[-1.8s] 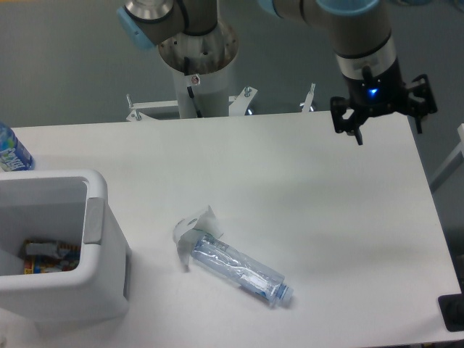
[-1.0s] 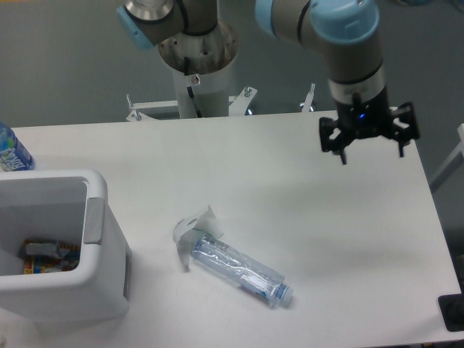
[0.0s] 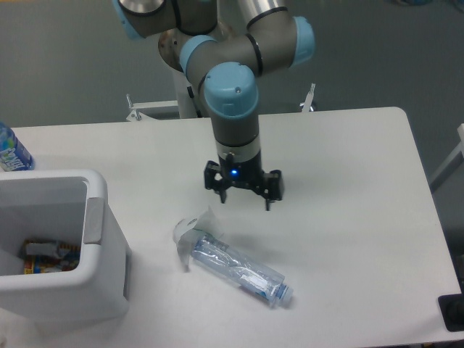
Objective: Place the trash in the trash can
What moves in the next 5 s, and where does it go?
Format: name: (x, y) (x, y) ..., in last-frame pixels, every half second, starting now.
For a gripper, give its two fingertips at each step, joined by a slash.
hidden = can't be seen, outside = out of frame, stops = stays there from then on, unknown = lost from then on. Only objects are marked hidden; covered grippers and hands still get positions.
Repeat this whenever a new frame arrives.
crumpled white plastic wrapper: (195, 234) (194, 236) (192, 237) (188, 235) (181, 230) (179, 229) (183, 247) (101, 234) (46, 232) (59, 248) (62, 249)
gripper: (266, 206)/(225, 199) (223, 216)/(187, 203) (206, 220)/(191, 214) (195, 215)/(195, 215) (177, 195)/(177, 195) (177, 198)/(177, 198) (188, 207)/(188, 207) (90, 183)/(90, 183) (35, 181)/(17, 176) (62, 176)/outside (290, 196)/(244, 213)

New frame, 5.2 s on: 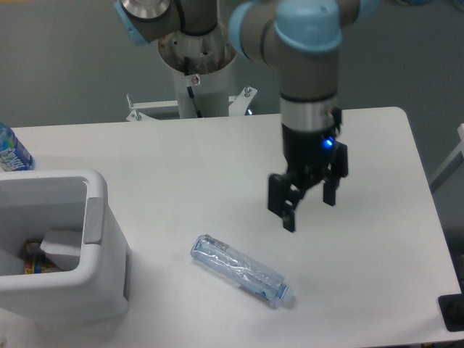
clear plastic bottle: (241, 270) (241, 270) (241, 270) (241, 270) (241, 270) (241, 270) (240, 269) (240, 263) (248, 264) (256, 263) (195, 226)
gripper: (331, 201)/(294, 225) (348, 241)/(319, 269) (343, 266)/(319, 297) (315, 277)/(290, 309) (297, 278)/(273, 308) (289, 274)/(264, 303) (282, 277)/(261, 301) (280, 281)/(264, 299) (281, 281)/(265, 299) (326, 292)/(308, 313) (286, 249)/(253, 264)

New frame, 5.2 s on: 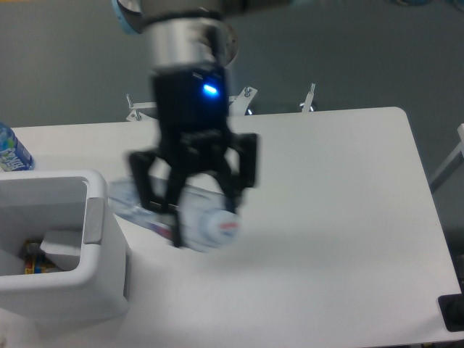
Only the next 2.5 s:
clear plastic bottle: (174, 213) (123, 216) (72, 219) (44, 228) (44, 236) (45, 236)
gripper: (237, 228)/(198, 240) (95, 229)/(43, 232) (48, 267)/outside (55, 262)/outside (183, 252)/(113, 263) (317, 219)/(265, 232)

